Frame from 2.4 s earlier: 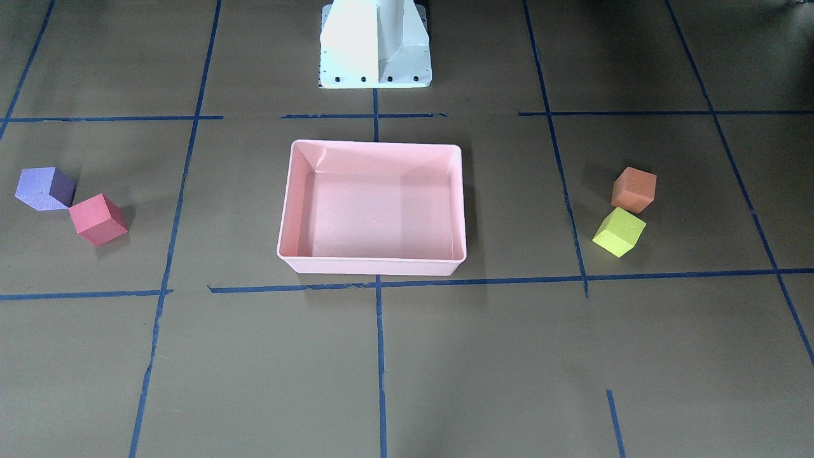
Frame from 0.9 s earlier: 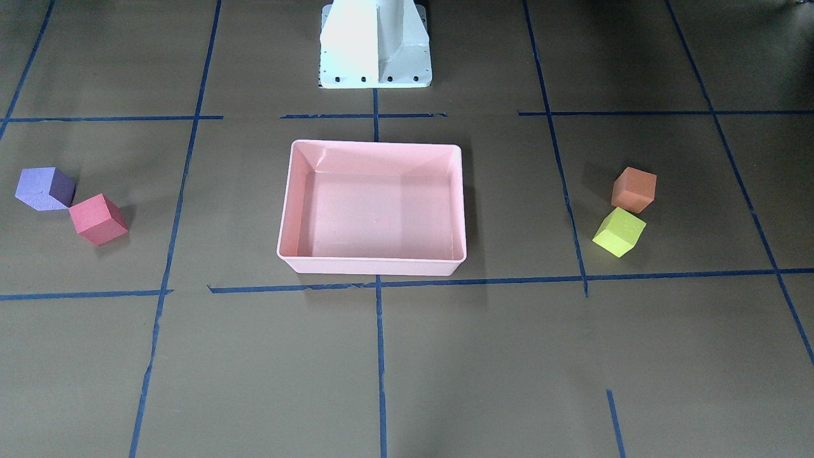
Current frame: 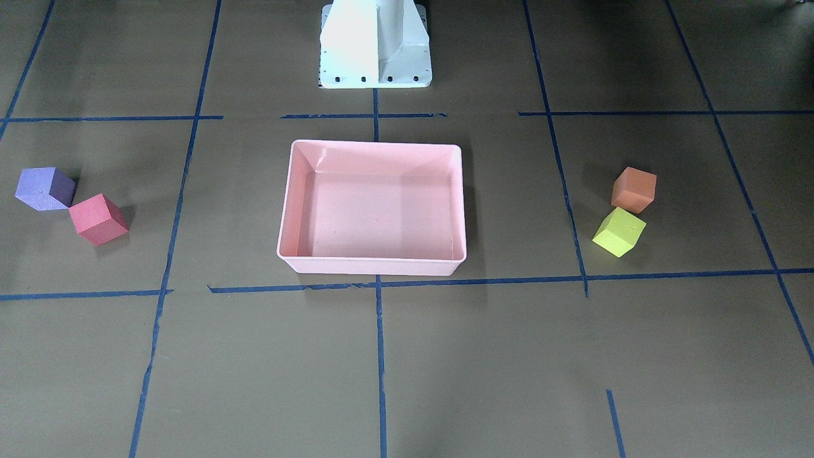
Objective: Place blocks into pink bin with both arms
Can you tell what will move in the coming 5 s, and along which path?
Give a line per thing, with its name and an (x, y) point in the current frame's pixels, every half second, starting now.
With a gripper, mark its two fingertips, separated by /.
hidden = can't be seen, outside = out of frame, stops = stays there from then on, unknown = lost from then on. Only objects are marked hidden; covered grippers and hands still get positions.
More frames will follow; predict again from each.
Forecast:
purple block: (46, 188) (46, 188) (46, 188) (45, 189) (45, 190) (90, 180) (140, 170) (190, 159) (297, 160) (328, 182) (339, 209)
orange block: (633, 190) (633, 190) (633, 190) (633, 190) (633, 190) (633, 190) (633, 190) (633, 190) (633, 190) (613, 188) (587, 186)
robot's left gripper: outside/(803, 89) outside/(793, 92) outside/(779, 102) outside/(778, 104) outside/(778, 104) (793, 127)/(751, 118) (723, 159)/(679, 147) (682, 178)/(639, 164) (659, 185)/(617, 172) (649, 192)/(609, 179) (630, 193)/(604, 185)
robot's right gripper: outside (11, 146)/outside (50, 167)/(0, 168) (69, 176)/(21, 178) (61, 184)/(19, 185) (71, 179)/(38, 182) (119, 160)/(87, 167) (243, 146)/(213, 150) (328, 153)/(300, 154) (349, 161)/(309, 161) (267, 161)/(219, 161)

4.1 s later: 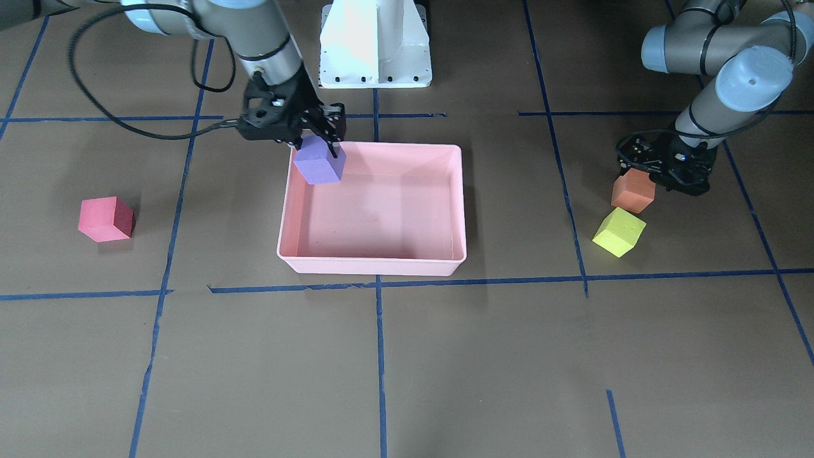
purple block: (319, 160) (330, 187) (341, 213) (348, 233) stops
pink-red block: (106, 219) (106, 219) (106, 219) (106, 219) (106, 219) (106, 219) (106, 219) (106, 219) (119, 215) (214, 182) (295, 161)
orange block: (633, 190) (608, 188) (582, 186) (548, 184) (493, 183) (438, 181) (408, 188) (397, 201) stops
robot's left gripper: (656, 186)/(615, 173) (648, 194)/(609, 181) (623, 192)/(598, 183) (549, 183)/(524, 175) (476, 175)/(450, 169) (429, 181)/(403, 177) (423, 181)/(392, 176) (432, 177)/(387, 169) (492, 169)/(447, 159) (573, 171)/(529, 158) (614, 185)/(569, 173)
robot's right gripper: (336, 155)/(308, 155) (348, 161)/(303, 161) (241, 161)/(192, 162) (124, 177)/(68, 183) (100, 195)/(45, 204) (107, 209)/(53, 217) (121, 214)/(72, 220) (126, 215)/(77, 221) (133, 212)/(97, 217) (215, 177)/(184, 182) (330, 152)/(300, 154)

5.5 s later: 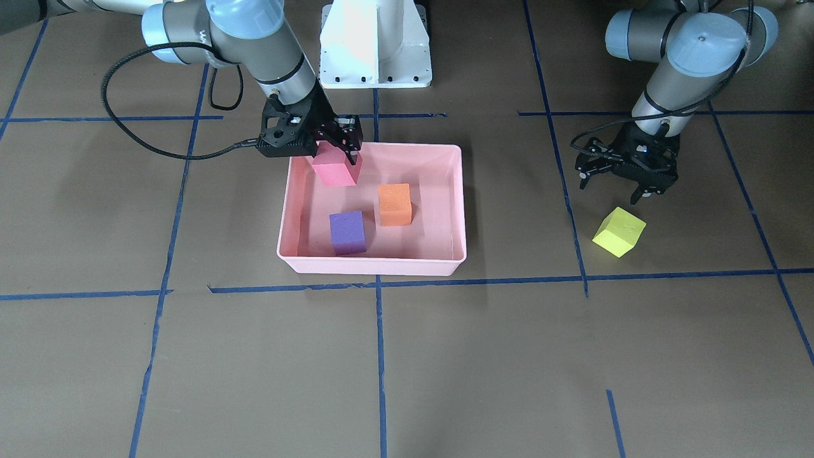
pink-red block: (334, 163) (344, 180) (353, 198) stops
yellow block: (619, 232) (619, 232) (619, 232) (619, 232) (599, 223) (563, 210) (503, 186) (436, 161) (435, 170) (434, 180) (432, 188)
robot's left gripper: (625, 207)/(580, 192) (636, 228)/(592, 209) (634, 236)/(592, 217) (634, 240)/(593, 221) (628, 240)/(597, 226) (586, 221)/(562, 211) (498, 180)/(473, 172) (443, 163)/(418, 156) (440, 170)/(415, 164) (447, 173)/(404, 163) (454, 147)/(410, 131)
robot's right gripper: (353, 162)/(323, 163) (357, 157)/(312, 159) (321, 150)/(275, 151) (306, 149)/(261, 150) (277, 146)/(231, 147) (179, 148)/(130, 151) (123, 144)/(71, 150) (119, 148)/(66, 154) (119, 150)/(66, 156) (118, 151)/(66, 156) (111, 149)/(58, 155)

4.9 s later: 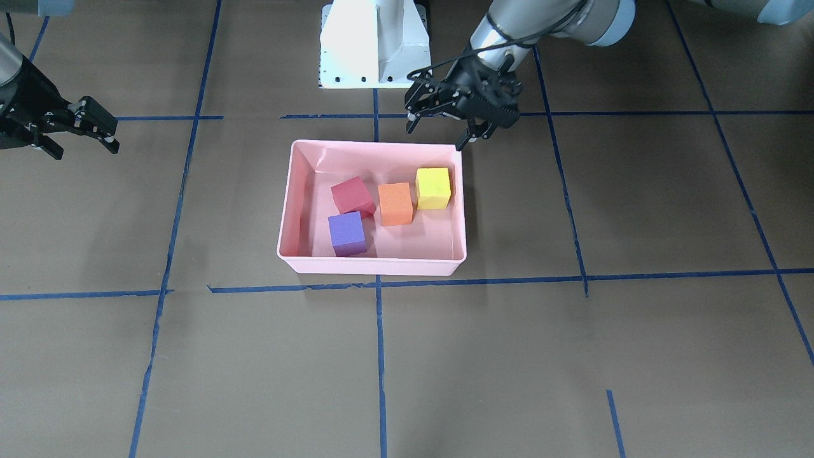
robot's left gripper: (449, 151)/(405, 136) (538, 136)/(495, 120) (694, 140)/(648, 124) outside/(787, 109) outside outside outside outside stops
robot's right gripper: (114, 149)/(62, 155) (51, 150)/outside outside outside outside outside outside outside outside outside outside

